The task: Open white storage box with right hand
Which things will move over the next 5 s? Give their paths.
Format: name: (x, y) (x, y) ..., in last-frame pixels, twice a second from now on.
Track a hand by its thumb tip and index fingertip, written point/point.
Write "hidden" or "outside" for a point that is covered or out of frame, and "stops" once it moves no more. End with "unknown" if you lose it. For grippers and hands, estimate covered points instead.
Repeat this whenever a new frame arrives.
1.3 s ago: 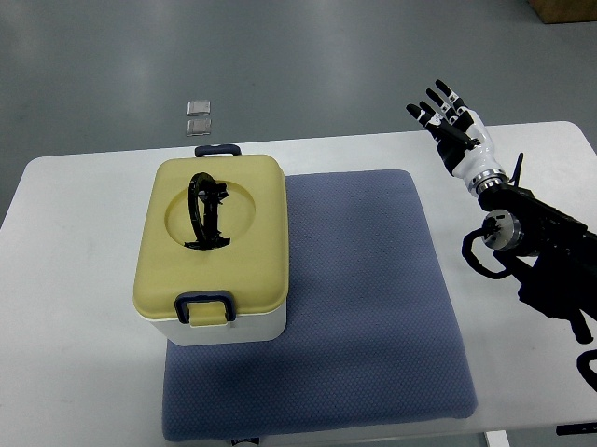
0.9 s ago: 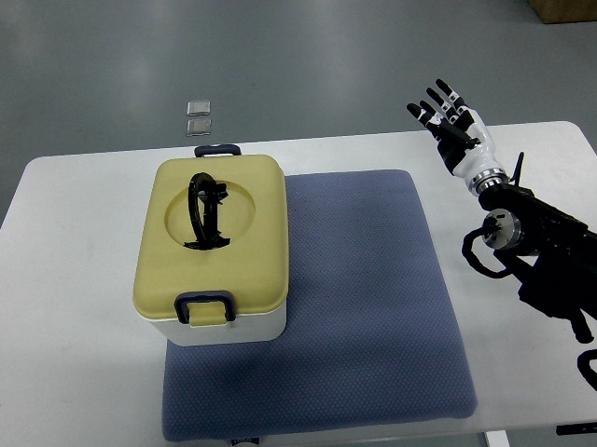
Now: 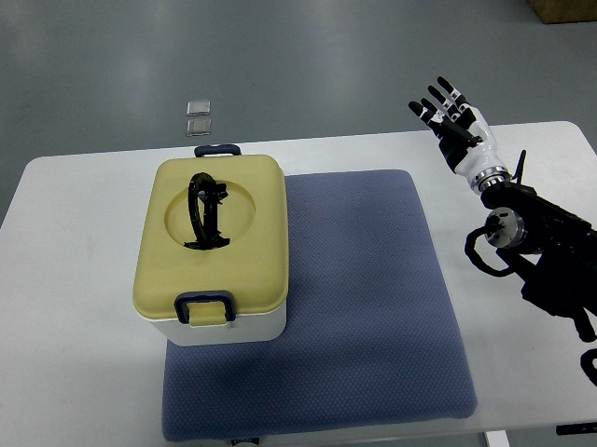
yellow lid with black handle: (213, 233) (213, 233) (213, 233) (213, 233) (213, 233) (213, 233) (213, 233) (211, 232) (208, 223) (221, 192) (332, 169)
white and black robot hand: (433, 124)/(411, 105) (346, 104)/(323, 54) (264, 105)/(222, 38) (213, 182)/(110, 150) (219, 205)/(141, 196) (219, 212)/(166, 219) (216, 212)/(176, 222) (215, 212)/(189, 223) (213, 200)/(190, 211) (229, 165)/(205, 175) (346, 141)/(322, 147)

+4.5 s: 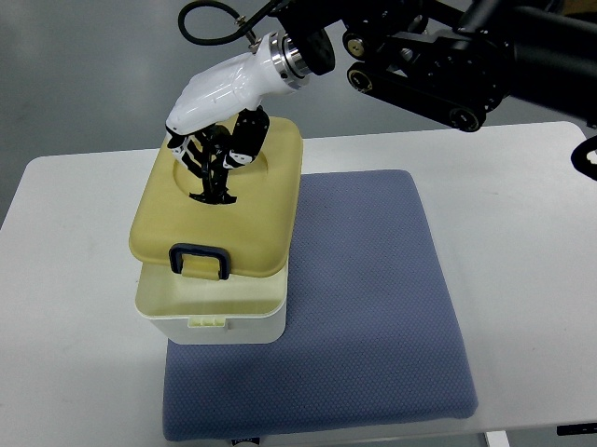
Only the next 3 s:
yellow lid with black handle: (218, 193) (329, 170) (394, 168) (379, 203) (363, 238) stops
white and black robot hand: (226, 166)/(201, 176) (343, 141)/(319, 148) (411, 141)/(388, 144) (393, 181)/(371, 184) (376, 222)/(354, 225) (356, 154)/(340, 110) (344, 107)/(330, 33)

